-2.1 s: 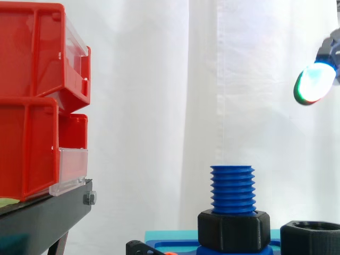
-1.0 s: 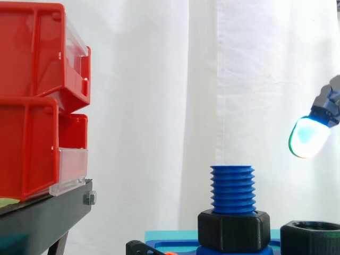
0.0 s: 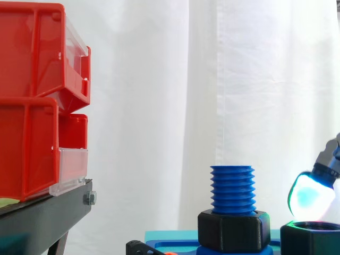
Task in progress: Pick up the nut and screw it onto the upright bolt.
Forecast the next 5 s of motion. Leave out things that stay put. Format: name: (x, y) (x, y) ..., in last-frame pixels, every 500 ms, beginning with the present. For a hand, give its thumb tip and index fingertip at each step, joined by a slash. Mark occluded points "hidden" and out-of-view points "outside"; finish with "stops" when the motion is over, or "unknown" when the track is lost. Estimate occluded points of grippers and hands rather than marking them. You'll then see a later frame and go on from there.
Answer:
large black hex nut: (316, 240) (316, 240) (314, 240) (321, 242) (325, 243) (325, 243) (325, 243) (322, 227) (317, 199) (297, 135) (269, 83)
five-fingered robot hand: (339, 215)/(303, 217) (339, 224)/(297, 219) (339, 232)/(292, 220) (339, 235)/(290, 221) (339, 237)/(290, 223) (339, 239)/(290, 227) (339, 241)/(297, 234) (338, 223)/(298, 223) (336, 193)/(295, 199) (312, 119)/(275, 148) (280, 59)/(247, 107)

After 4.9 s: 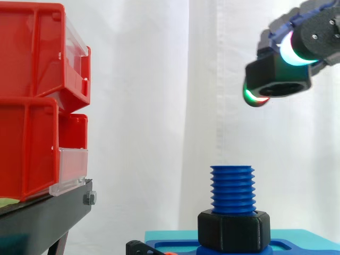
large black hex nut: (278, 76) (232, 113) (230, 138) (230, 151) (230, 156) (230, 160) (232, 167) stops
five-fingered robot hand: (289, 50)/(256, 101) (244, 95)/(211, 131) (243, 126)/(209, 151) (243, 140)/(207, 162) (243, 143)/(207, 167) (244, 147)/(207, 172) (247, 158)/(207, 181) (247, 158)/(209, 185) (240, 141)/(196, 180) (232, 104)/(185, 173) (223, 58)/(176, 155)

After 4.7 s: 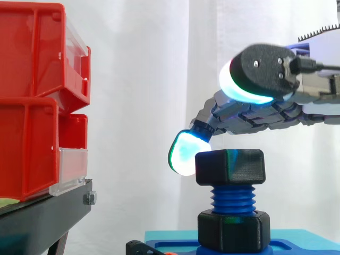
five-fingered robot hand: (228, 83)/(181, 169) (219, 41)/(173, 145) (217, 31)/(171, 139) (219, 44)/(173, 147) (221, 59)/(177, 157) (223, 78)/(182, 164) (225, 110)/(204, 179) (222, 105)/(201, 176) (215, 75)/(177, 157) (214, 50)/(165, 145) (217, 50)/(166, 148)

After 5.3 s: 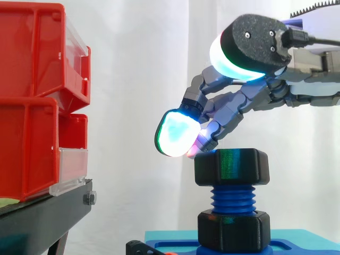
large black hex nut: (232, 167) (233, 167) (234, 170) (235, 175) (234, 177) stops
five-fingered robot hand: (218, 57)/(169, 151) (228, 88)/(180, 167) (233, 110)/(196, 179) (236, 125)/(216, 188) (236, 131)/(235, 191) (232, 119)/(218, 184) (227, 93)/(181, 161) (218, 66)/(150, 161) (224, 88)/(165, 183) (224, 108)/(182, 194) (227, 125)/(210, 200)

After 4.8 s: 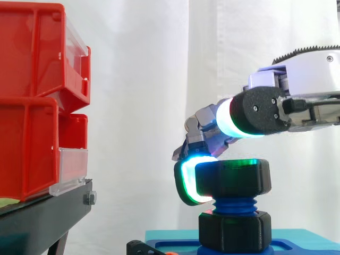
five-fingered robot hand: (224, 119)/(200, 198) (230, 135)/(225, 202) (231, 128)/(230, 201) (235, 102)/(201, 170) (239, 30)/(154, 121) (250, 23)/(145, 129) (256, 47)/(157, 154) (261, 61)/(164, 164) (268, 87)/(171, 175) (267, 115)/(193, 190) (269, 135)/(231, 199)

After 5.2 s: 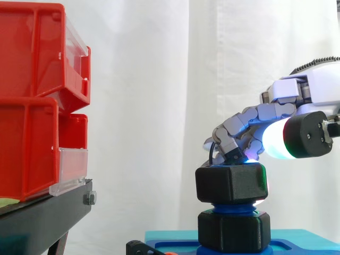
five-fingered robot hand: (271, 140)/(250, 200) (260, 115)/(207, 180) (255, 73)/(183, 141) (265, 73)/(173, 152) (263, 80)/(166, 164) (254, 105)/(177, 191) (251, 118)/(206, 197) (247, 121)/(213, 192) (243, 103)/(176, 168) (244, 92)/(171, 167) (250, 94)/(186, 180)

